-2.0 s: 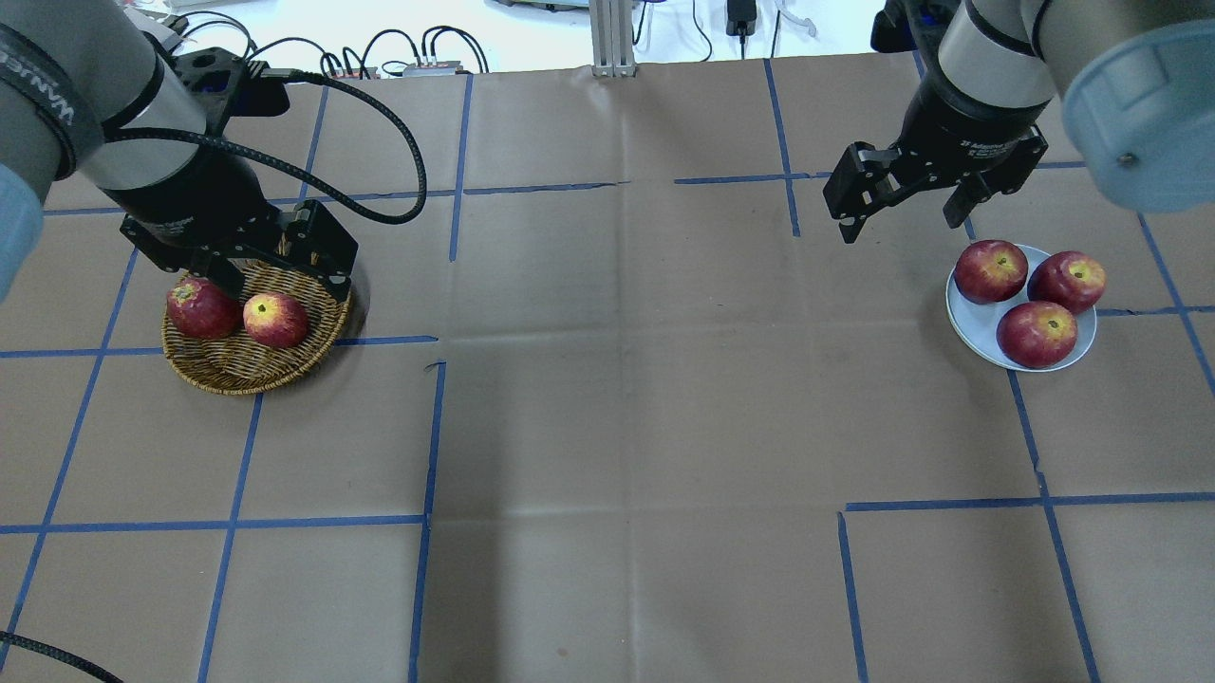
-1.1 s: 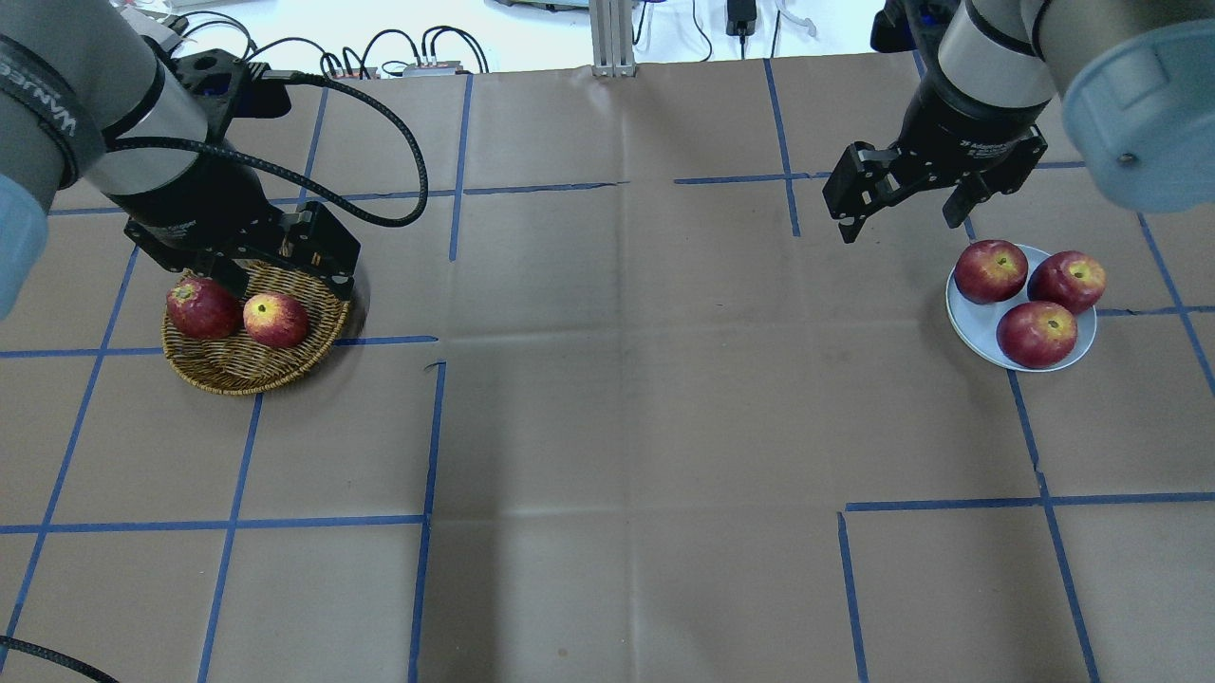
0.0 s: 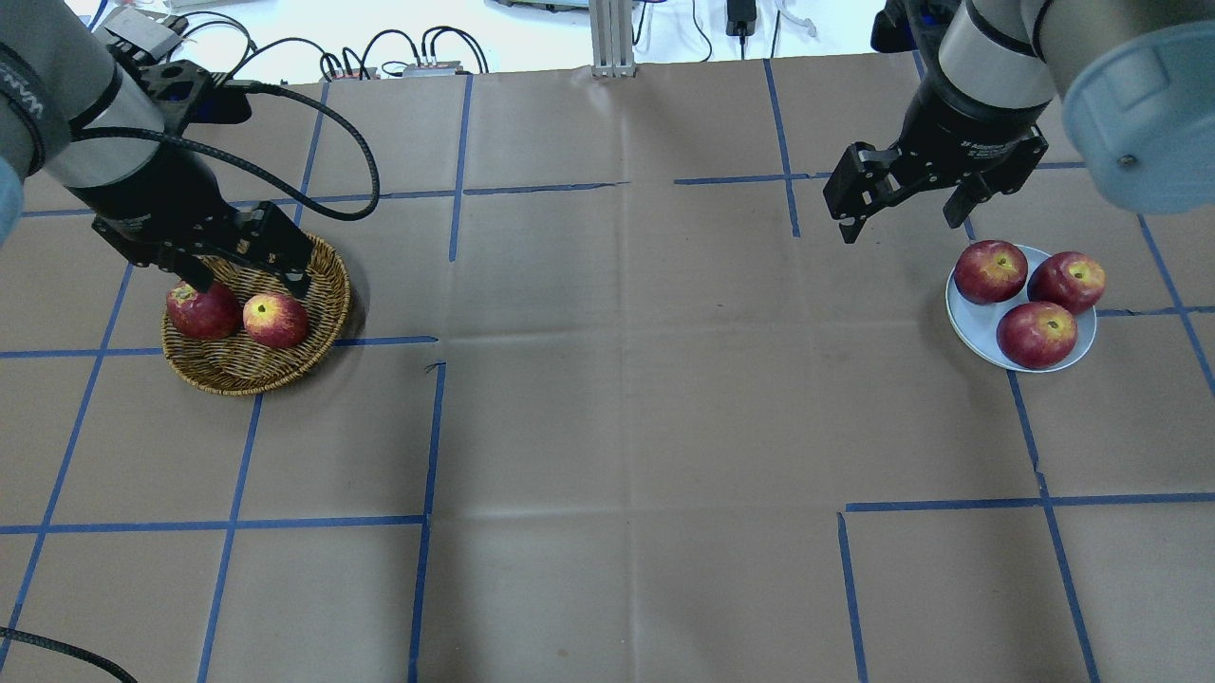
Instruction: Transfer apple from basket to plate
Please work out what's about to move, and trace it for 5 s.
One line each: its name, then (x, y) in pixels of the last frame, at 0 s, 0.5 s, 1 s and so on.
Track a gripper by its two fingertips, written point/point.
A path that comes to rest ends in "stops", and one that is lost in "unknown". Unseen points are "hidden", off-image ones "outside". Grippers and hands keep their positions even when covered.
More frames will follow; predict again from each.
red-yellow apple: (277, 319) (277, 319) (277, 319) (277, 319) (277, 318) (269, 305) (347, 301) (502, 321) (600, 314) (618, 320) (623, 319)
robot's left gripper: (216, 285)/(305, 289) (193, 259)/(265, 262) (218, 297)/(281, 298) (228, 307)/(290, 308) (245, 319)/(303, 320) (256, 318)/(296, 319) (323, 301)/(366, 300) (493, 330)/(535, 331) (581, 311)/(620, 317) (599, 320)/(637, 326) (585, 302)/(648, 313)

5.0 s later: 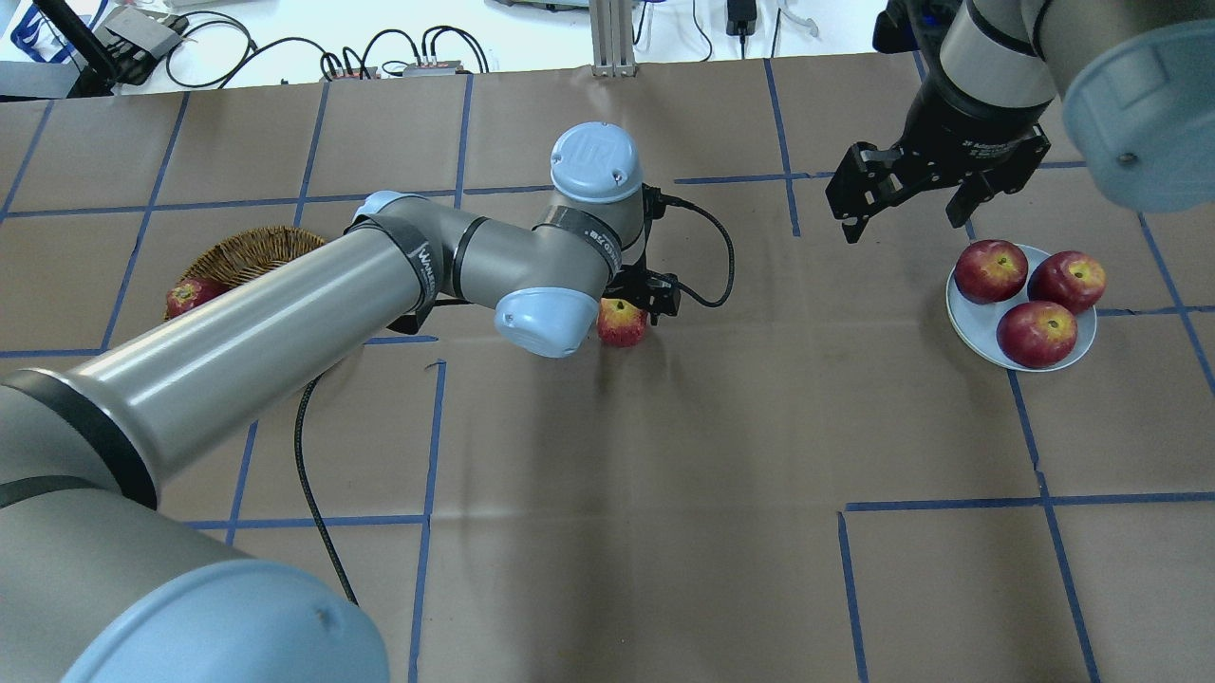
red-yellow apple: (623, 319) (623, 319) (623, 319) (623, 319) (623, 319) (623, 319) (625, 313) (661, 290) (810, 240) (964, 233) (1064, 259)
robot's left gripper: (587, 306)/(649, 317) (500, 248)/(573, 252) (361, 251)/(448, 249) (302, 275)/(400, 270) (291, 282)/(392, 277) (284, 279)/(387, 274) stops
robot's right gripper: (852, 233)/(948, 220) (850, 233)/(945, 220) (809, 223)/(903, 217) (662, 243)/(743, 240) (599, 285)/(669, 283) (598, 312)/(663, 310) (605, 318)/(658, 316) (618, 285)/(660, 284) (753, 219)/(801, 217) (955, 234)/(1002, 226) (1038, 263)/(1080, 251)

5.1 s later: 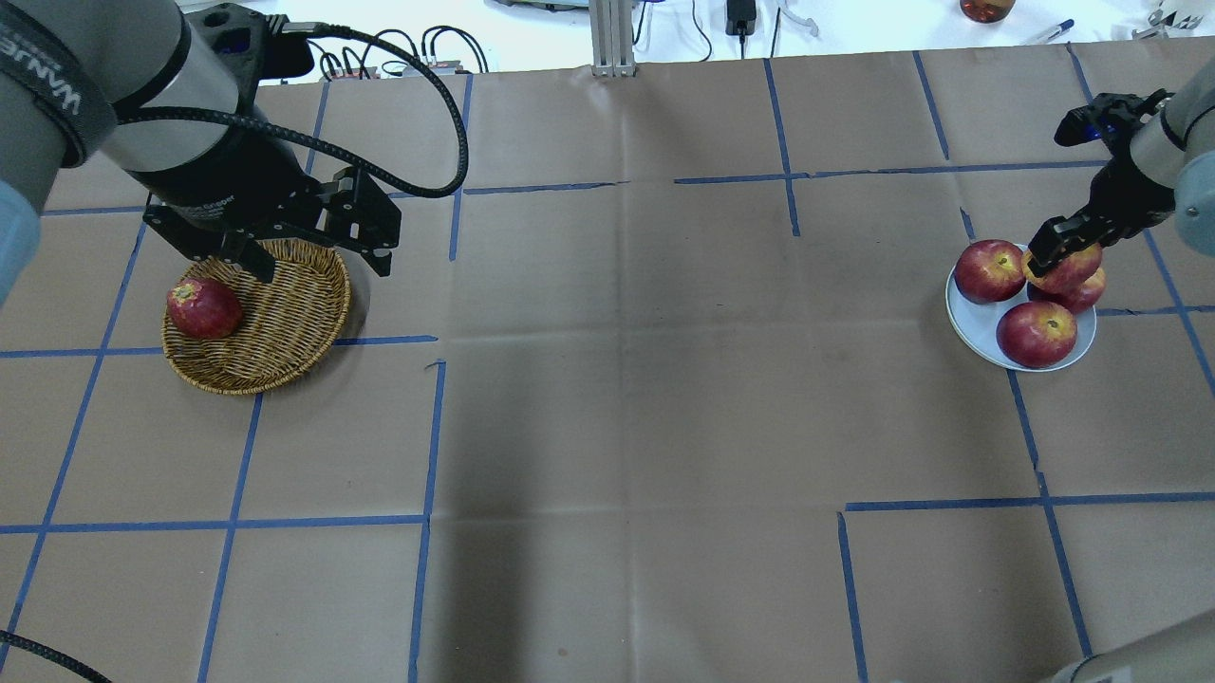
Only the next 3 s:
robot's right gripper: (1038, 266)/(1079, 253) (1036, 268)/(1075, 256) (1031, 270)/(1091, 252) (1040, 248)/(1110, 226) (982, 238)/(1065, 219) (893, 262)/(987, 252) (864, 249)/(962, 240)

